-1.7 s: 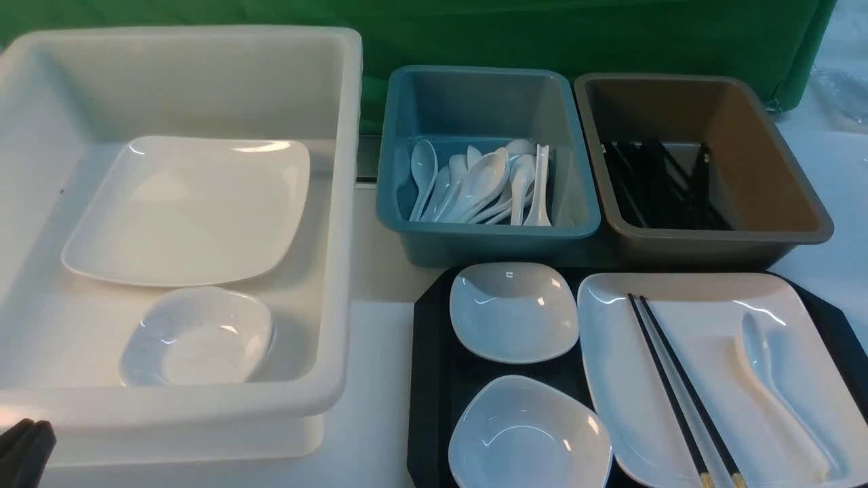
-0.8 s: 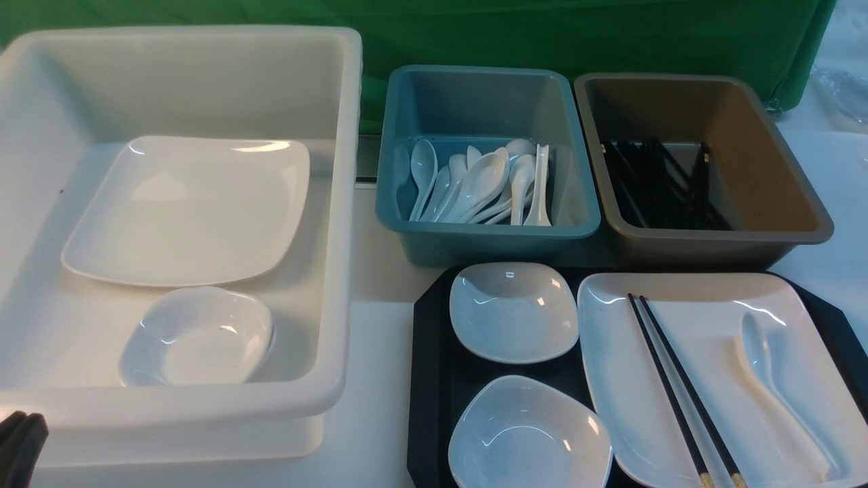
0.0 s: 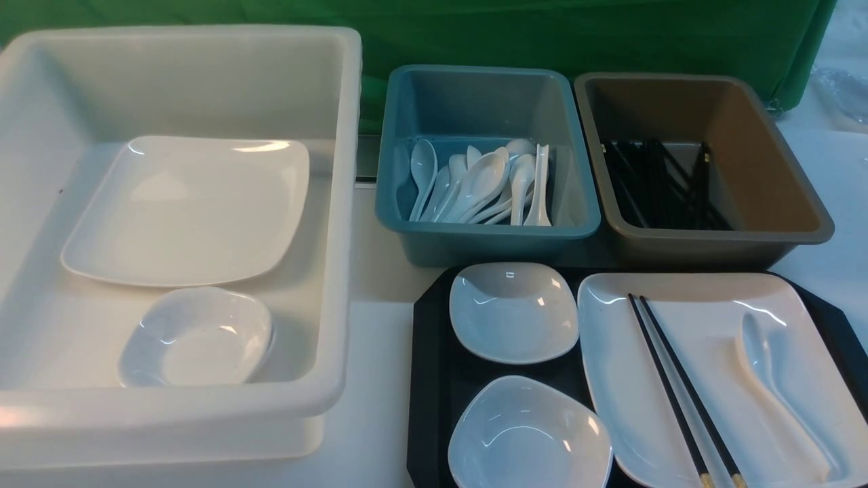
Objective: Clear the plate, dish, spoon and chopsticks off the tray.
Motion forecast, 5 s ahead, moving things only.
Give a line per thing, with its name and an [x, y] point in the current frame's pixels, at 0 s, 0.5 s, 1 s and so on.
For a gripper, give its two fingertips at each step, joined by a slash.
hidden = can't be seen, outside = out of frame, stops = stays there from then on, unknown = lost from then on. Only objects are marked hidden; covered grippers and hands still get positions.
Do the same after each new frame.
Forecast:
pair of black chopsticks: [685, 392] [685, 392] [685, 392] [685, 392] [685, 392] [688, 393] [707, 390] [754, 182] [731, 123] [713, 153] [719, 184]
robot's left gripper: outside outside [141, 316]/[143, 317] [280, 311]/[280, 311] [454, 391]/[454, 391] [461, 391]/[462, 392] [463, 389]/[463, 390] [534, 270]/[535, 271] [589, 115]/[591, 116] [572, 172]/[573, 174] [523, 303]/[525, 304]
robot's right gripper: outside outside [814, 363]/[827, 361] [693, 378]/[749, 365] [664, 401]/[716, 389] [660, 401]/[709, 391] [688, 406]/[701, 403] [734, 208]/[750, 206] [733, 72]/[747, 71] [691, 145]/[722, 143] [793, 266]/[797, 265]

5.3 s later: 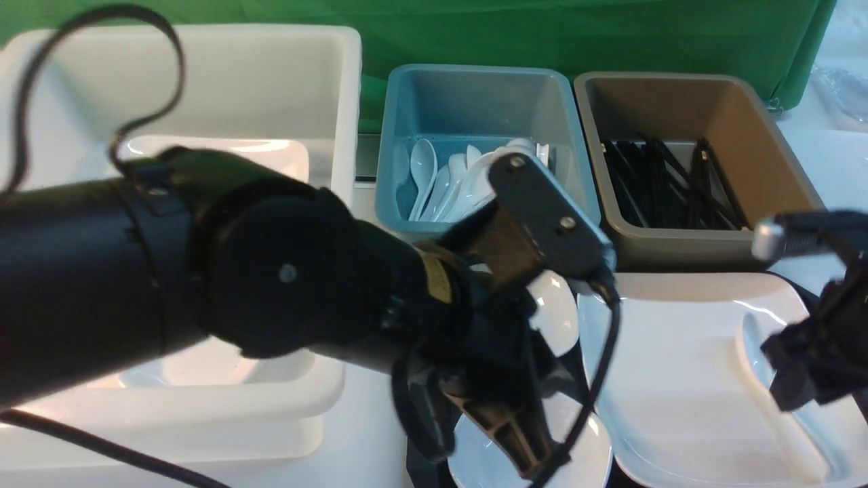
white soup spoon: [779, 390] [770, 355] [762, 319] [648, 172] [481, 122] [433, 194] hidden [433, 194] stops
robot's left gripper: [554, 376]/[555, 377] [600, 397]/[601, 399] [591, 338]/[592, 339] [441, 187]/[443, 188] [406, 217]/[408, 218] [446, 226]/[447, 228] [518, 402]/[519, 403] [505, 378]/[531, 413] [494, 381]/[533, 426] [490, 400]/[529, 442] [493, 416]/[507, 432]
robot's right gripper: [781, 384]/[815, 378] [770, 405]/[825, 401] [782, 408]/[790, 408] [630, 151]/[637, 151] [488, 127]/[522, 125] [673, 80]/[676, 79] [834, 395]/[837, 393] [859, 456]/[862, 455] [856, 448]/[859, 447] stops

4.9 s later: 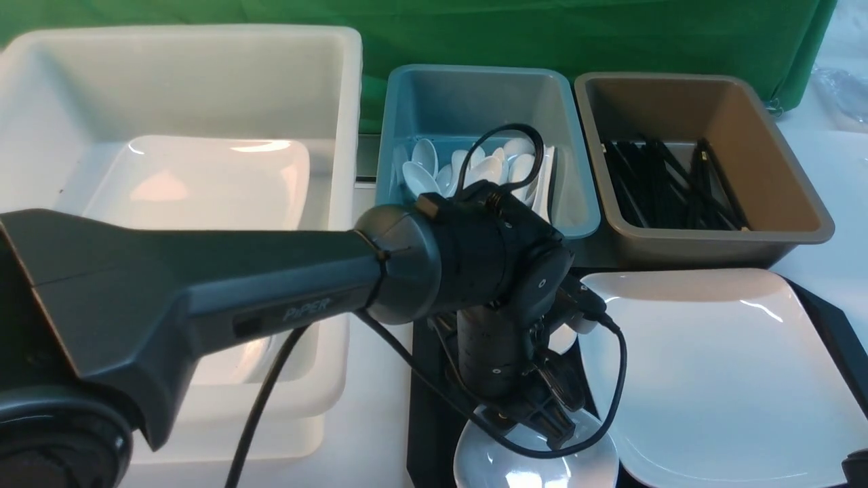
small white dish: [536, 450] [523, 436] [532, 403] [413, 372] [294, 342] [175, 312] [191, 331] [197, 336] [197, 336] [197, 336] hidden
robot's left gripper: [494, 415]/[509, 431] [494, 390]/[498, 394] [509, 336]/[511, 337] [473, 161]/[475, 162] [110, 129]/[112, 128] [119, 272]/[121, 272] [132, 293]/[135, 293] [133, 221]/[174, 228] [469, 183]/[469, 183] [547, 303]/[556, 321] [524, 325]/[543, 371]
robot's right gripper: [855, 444]/[858, 442] [848, 444]/[851, 442] [795, 428]/[797, 425] [757, 282]/[758, 278] [475, 229]/[476, 226] [317, 245]/[319, 241] [335, 203]/[338, 201] [422, 215]/[425, 213] [795, 169]/[799, 167] outside outside

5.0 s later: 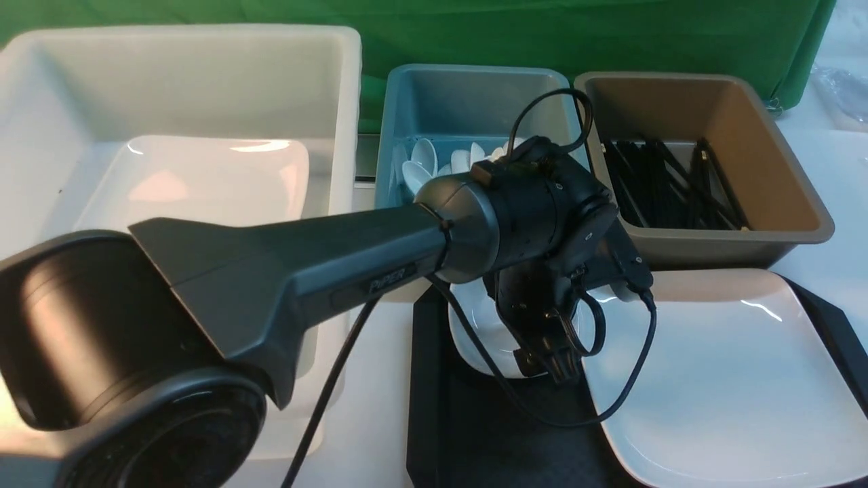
small white dish: [514, 325] [511, 310] [511, 310] [499, 286] [502, 213] [360, 220] [218, 226] [182, 266] [191, 328] stops
robot's left gripper: [524, 325]/[543, 371] [528, 315]/[548, 362] [527, 334]/[544, 381] [529, 336]/[531, 339] [557, 236]/[558, 238] [475, 77]/[477, 79] [245, 212]/[247, 213] [222, 288]/[224, 289] [223, 304]/[248, 327] [301, 202]/[325, 208] [578, 196]/[578, 196]
robot's right gripper: outside outside outside outside [861, 315]/[863, 314] [792, 226]/[794, 225] [532, 205]/[534, 204] [424, 170]/[426, 169] [423, 181]/[425, 180] [656, 142]/[658, 141] outside

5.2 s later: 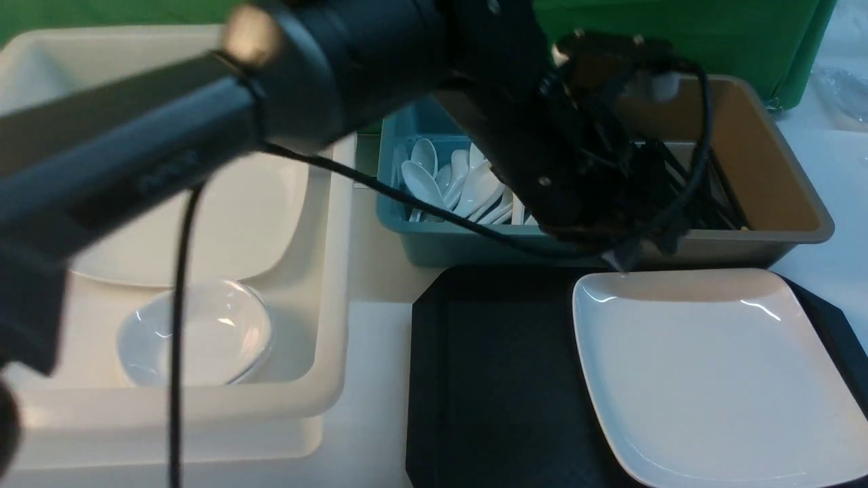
white square plate: [720, 378] [720, 378] [720, 378] [720, 378] [728, 393] [708, 381] [666, 345] [625, 309] [606, 294] [602, 271] [499, 200]
robot's left gripper: [630, 258]/[634, 259] [579, 292]/[633, 318] [571, 285]/[626, 304] [578, 301]/[631, 318] [602, 307]/[617, 311] [605, 279]/[612, 282] [600, 210]/[602, 212] [599, 156]/[601, 157] [591, 141]/[593, 143] [584, 108]/[587, 109] [548, 35]/[551, 37]

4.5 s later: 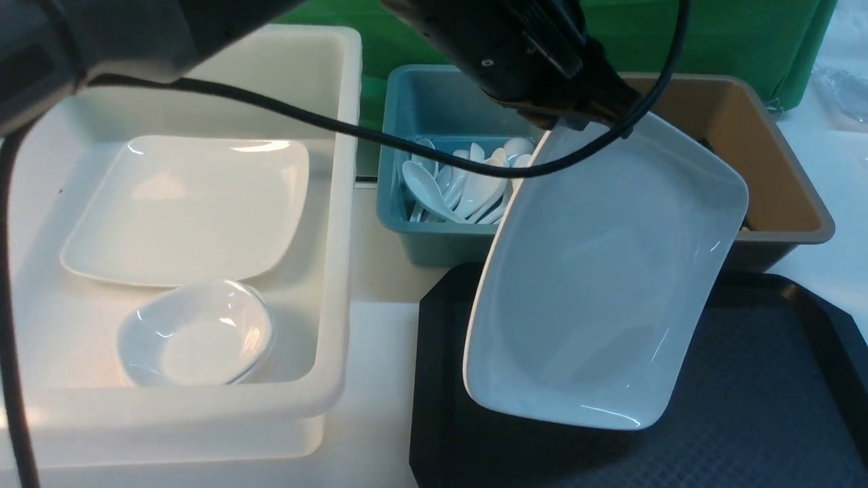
white square plate: [602, 271] [499, 200] [395, 128] [292, 57] [108, 34] [120, 96] [139, 136] [172, 159] [202, 181] [221, 196] [226, 199]
white square plate: [190, 210] [190, 210] [190, 210] [190, 210] [190, 210] [190, 210] [197, 209] [210, 206] [221, 205] stops
robot's left gripper: [584, 108]/[587, 109] [548, 35]/[551, 37] outside outside outside outside outside/[3, 99] [43, 150]/[45, 149] [67, 197]/[71, 195] [95, 242]/[116, 232] [57, 191]/[108, 176]
robot's right gripper: outside outside outside [702, 54]/[704, 53] [494, 82]/[496, 80] [489, 68]/[491, 66] [446, 82]/[449, 81] [444, 85]/[447, 84] [444, 85]/[447, 84] [444, 85]/[447, 84] [449, 97]/[452, 96]

